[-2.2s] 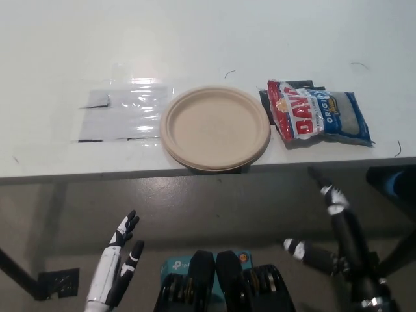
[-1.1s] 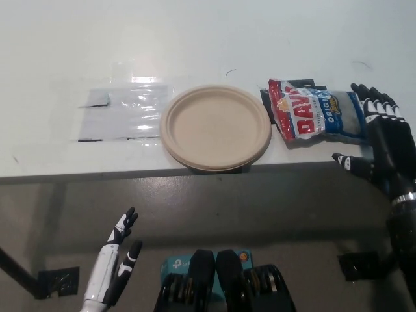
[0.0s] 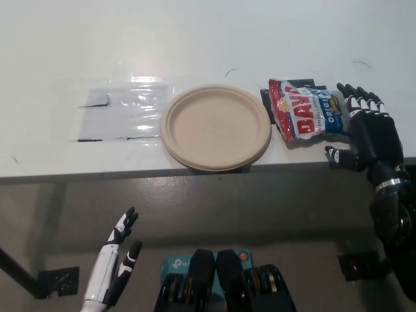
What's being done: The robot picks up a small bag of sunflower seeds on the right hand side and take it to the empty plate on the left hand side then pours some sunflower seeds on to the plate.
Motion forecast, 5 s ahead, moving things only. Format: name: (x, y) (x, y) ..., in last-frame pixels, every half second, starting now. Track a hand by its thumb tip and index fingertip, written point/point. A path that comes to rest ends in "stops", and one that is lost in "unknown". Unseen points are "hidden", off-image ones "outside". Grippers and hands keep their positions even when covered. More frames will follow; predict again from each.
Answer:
red, white and blue sunflower seed bag: (318, 114) (318, 114) (318, 114) (318, 114) (318, 114) (317, 106) (312, 92) (295, 93) (288, 94) (290, 77) (294, 55)
left robot hand: (139, 242)/(133, 208) (138, 242)/(133, 208) (138, 242)/(132, 207) (137, 242)/(131, 206) (136, 241)/(131, 206) (133, 240)/(128, 205) (127, 237)/(122, 203) (125, 236)/(121, 201) (125, 235)/(121, 201) (125, 233)/(120, 199) (124, 231)/(120, 198)
right robot hand: (326, 148)/(338, 84) (326, 140)/(336, 79) (329, 139)/(338, 78) (333, 138)/(342, 81) (331, 136)/(341, 84) (332, 124)/(339, 85) (333, 107)/(338, 81) (318, 109)/(320, 83) (313, 106)/(312, 78) (316, 90)/(317, 63) (318, 70)/(324, 45)

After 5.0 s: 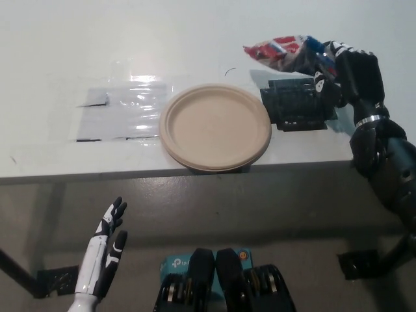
red, white and blue sunflower seed bag: (294, 55) (278, 60) (261, 82) (254, 90) (247, 94) (240, 97) (257, 87) (282, 80) (302, 83) (312, 90) (302, 103)
right robot hand: (318, 70)/(324, 45) (304, 73)/(309, 48) (288, 89)/(286, 65) (285, 94)/(279, 68) (281, 94)/(271, 69) (276, 93)/(261, 70) (292, 90)/(281, 66) (310, 92)/(310, 66) (327, 97)/(332, 73) (338, 105)/(345, 79) (327, 124)/(335, 77)

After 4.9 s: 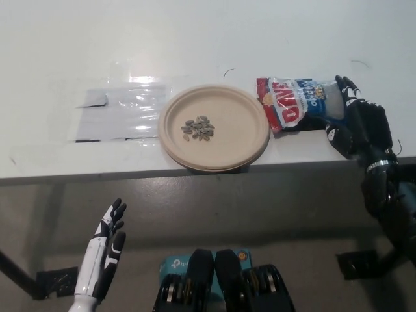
left robot hand: (122, 233)/(120, 199) (123, 233)/(120, 200) (124, 232)/(120, 200) (123, 224)/(119, 192) (117, 211)/(114, 179) (122, 220)/(120, 187) (135, 250)/(133, 215) (136, 248)/(134, 213) (137, 245)/(134, 210) stops
right robot hand: (328, 123)/(337, 77) (324, 124)/(328, 78) (317, 157)/(321, 108) (314, 189)/(328, 115) (318, 168)/(369, 70) (271, 231)/(322, 155) (269, 270)/(303, 200) (270, 270)/(306, 200) (270, 265)/(305, 194) (269, 258)/(301, 184) (266, 255)/(299, 182)

